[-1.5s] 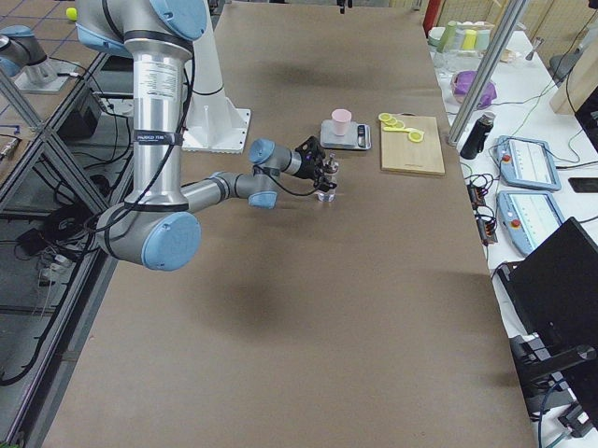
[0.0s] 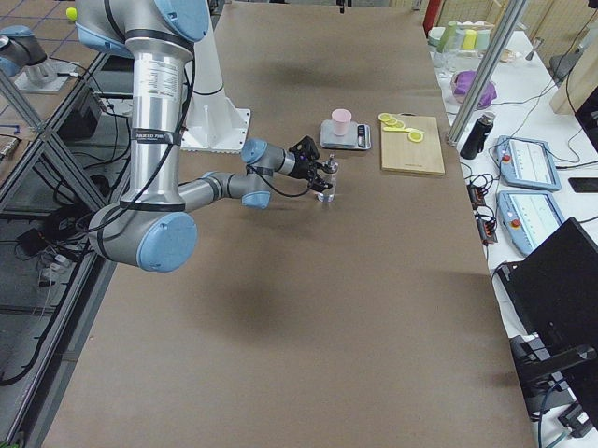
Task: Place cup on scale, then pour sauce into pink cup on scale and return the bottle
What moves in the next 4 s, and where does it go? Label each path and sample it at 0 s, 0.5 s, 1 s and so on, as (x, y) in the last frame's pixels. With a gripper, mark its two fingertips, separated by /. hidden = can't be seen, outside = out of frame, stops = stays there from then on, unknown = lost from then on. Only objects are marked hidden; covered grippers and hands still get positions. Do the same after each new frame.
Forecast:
robot's left gripper: (346, 14)/(339, 19) (346, 14)/(339, 19) (346, 14)/(339, 19) (346, 14)/(339, 19) (341, 10)/(334, 17) outside/(332, 5) outside outside outside
robot's right gripper: (323, 169)/(331, 187) (318, 171)/(326, 190) (306, 187)/(314, 205) (322, 200)/(330, 221) (348, 231)/(352, 258) (362, 251)/(370, 279) (348, 257)/(357, 287) stops

